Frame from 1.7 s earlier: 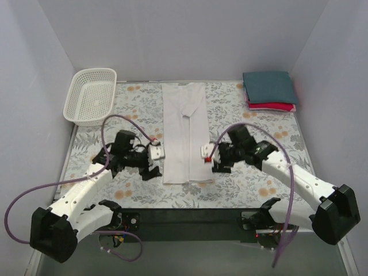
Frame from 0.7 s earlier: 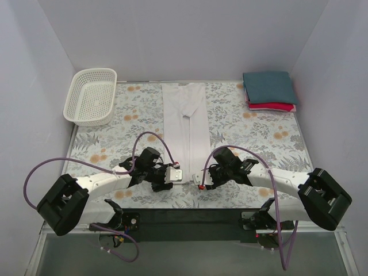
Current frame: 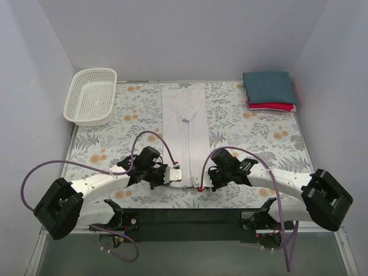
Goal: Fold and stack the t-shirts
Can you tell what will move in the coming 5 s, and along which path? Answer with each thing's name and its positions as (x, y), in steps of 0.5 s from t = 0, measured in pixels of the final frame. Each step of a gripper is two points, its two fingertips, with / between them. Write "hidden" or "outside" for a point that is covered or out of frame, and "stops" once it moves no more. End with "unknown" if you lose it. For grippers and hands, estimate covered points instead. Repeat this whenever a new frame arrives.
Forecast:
white t-shirt: (185, 137) (185, 131) (185, 125) (185, 121) (185, 120) (185, 120) (185, 120) (183, 125) (185, 146) (185, 159) (184, 156)
robot's left gripper: (169, 184)/(169, 185) (169, 165)/(169, 166) (169, 136)/(170, 137) (170, 120)/(170, 121) (162, 112)/(167, 122) (165, 137)/(169, 147) (168, 144)/(170, 153) (168, 150)/(168, 151) (166, 172)/(165, 174) (163, 154)/(163, 155) (163, 149)/(163, 150)
robot's right gripper: (209, 182)/(209, 182) (207, 165)/(207, 165) (206, 138)/(206, 138) (205, 123)/(205, 123) (208, 119)/(208, 107) (204, 147)/(202, 138) (204, 150)/(203, 145) (205, 148)/(205, 148) (206, 165)/(206, 165) (202, 146)/(202, 146) (197, 143)/(197, 143)

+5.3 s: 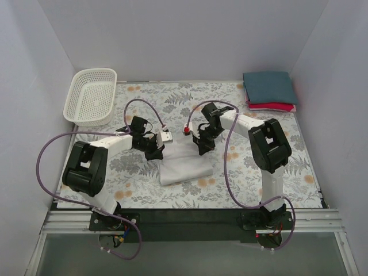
white t-shirt: (185, 162) (186, 184) (186, 184) (186, 184) (185, 184) (185, 184) (186, 190) (186, 191) (186, 186) (185, 180) (185, 178)
robot's left gripper: (163, 157)/(163, 158) (163, 175)/(163, 182) (181, 169)/(182, 178) (184, 176)/(184, 181) (184, 174)/(184, 175) (184, 166)/(184, 167) (184, 177)/(184, 178) (185, 177)/(185, 178) (188, 164)/(188, 166) (185, 156)/(185, 157) (186, 154)/(186, 160)
robot's right gripper: (200, 155)/(200, 155) (201, 165)/(201, 162) (186, 161)/(186, 161) (184, 168)/(184, 168) (186, 171)/(186, 171) (186, 169)/(186, 169) (184, 159)/(184, 159) (184, 168)/(184, 168) (184, 170)/(184, 170) (184, 170)/(184, 170) (184, 150)/(187, 148)

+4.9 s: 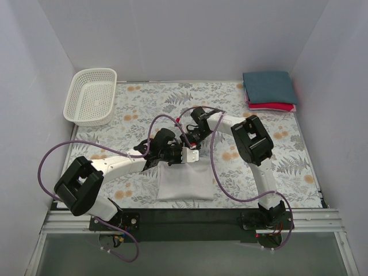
white t-shirt: (185, 179) (185, 176) (185, 176) (185, 176) (185, 176) (184, 175) (183, 173) (182, 167) stops
robot's left gripper: (186, 156)/(186, 157) (176, 142)/(179, 149) (160, 149)/(165, 153) (161, 154)/(167, 157) (165, 155)/(166, 155) (159, 151)/(160, 152) (155, 154)/(156, 154) (153, 146)/(158, 147) (153, 159)/(159, 159) (156, 160)/(160, 160) (158, 160)/(159, 160)
robot's right gripper: (183, 161)/(184, 160) (200, 132)/(204, 129) (207, 153)/(210, 151) (205, 157)/(209, 154) (206, 159)/(206, 159) (207, 158)/(207, 158) (207, 154)/(207, 154) (206, 147)/(211, 145) (205, 157)/(209, 157) (203, 160)/(206, 160) (204, 161)/(204, 161)

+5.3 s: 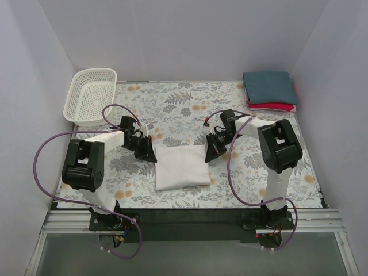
white t-shirt: (182, 167) (181, 166) (181, 166) (181, 166) (180, 166) (179, 166) (179, 166) (182, 151) (182, 147) stops
robot's left gripper: (156, 161)/(157, 161) (153, 160)/(154, 160) (151, 163)/(156, 162) (153, 170)/(157, 169) (154, 172)/(155, 172) (152, 163)/(156, 163) (162, 159)/(165, 158) (166, 139)/(169, 138) (176, 148)/(177, 147) (175, 163)/(176, 162) (166, 159)/(167, 158)
robot's right gripper: (206, 161)/(206, 161) (207, 161)/(207, 161) (205, 167)/(209, 166) (204, 175)/(207, 174) (206, 174)/(206, 174) (201, 165)/(208, 162) (193, 161)/(198, 160) (199, 132)/(204, 133) (183, 150)/(184, 150) (187, 164)/(188, 164) (199, 159)/(199, 159)

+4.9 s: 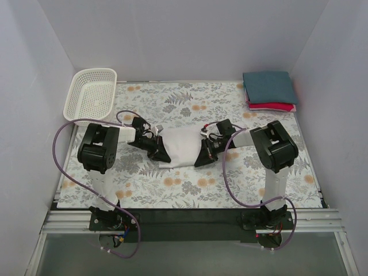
robot's left gripper: (170, 161)/(171, 160) (169, 156)/(170, 155) (163, 167)/(164, 166) (168, 129)/(170, 128) (161, 132)/(163, 130) (161, 109)/(167, 113) (196, 154)/(198, 161) (201, 160)/(201, 164) (202, 160)/(202, 161) (201, 152)/(202, 153) (203, 149)/(204, 150)
robot's right gripper: (194, 164)/(195, 165) (195, 155)/(196, 156) (201, 162)/(201, 162) (191, 120)/(191, 120) (197, 130)/(197, 130) (207, 99)/(217, 94) (226, 127)/(239, 129) (225, 140)/(235, 146) (220, 140)/(228, 147) (212, 140)/(220, 149) (202, 142)/(207, 150)

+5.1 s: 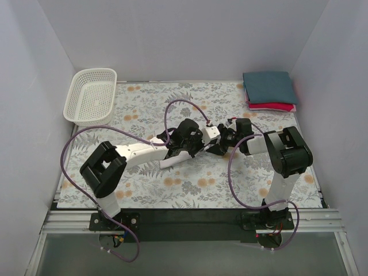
white t-shirt: (181, 146) (182, 146) (187, 143) (203, 130) (231, 105) (237, 95) (242, 83) (243, 78) (246, 75) (252, 76) (259, 78)
robot's left gripper: (203, 149)/(204, 150) (205, 148)/(205, 149) (204, 150)/(204, 151) (184, 137)/(189, 142) (177, 149)/(180, 153) (176, 152)/(181, 157) (171, 151)/(183, 164) stops
robot's right gripper: (201, 142)/(207, 149) (197, 137)/(200, 141) (197, 136)/(198, 137) (208, 116)/(208, 116) (238, 90)/(238, 90) (243, 81)/(243, 81) (246, 70)/(246, 70) (248, 64)/(248, 64) (250, 60)/(250, 60) (262, 60)/(262, 60) (273, 66)/(273, 66)

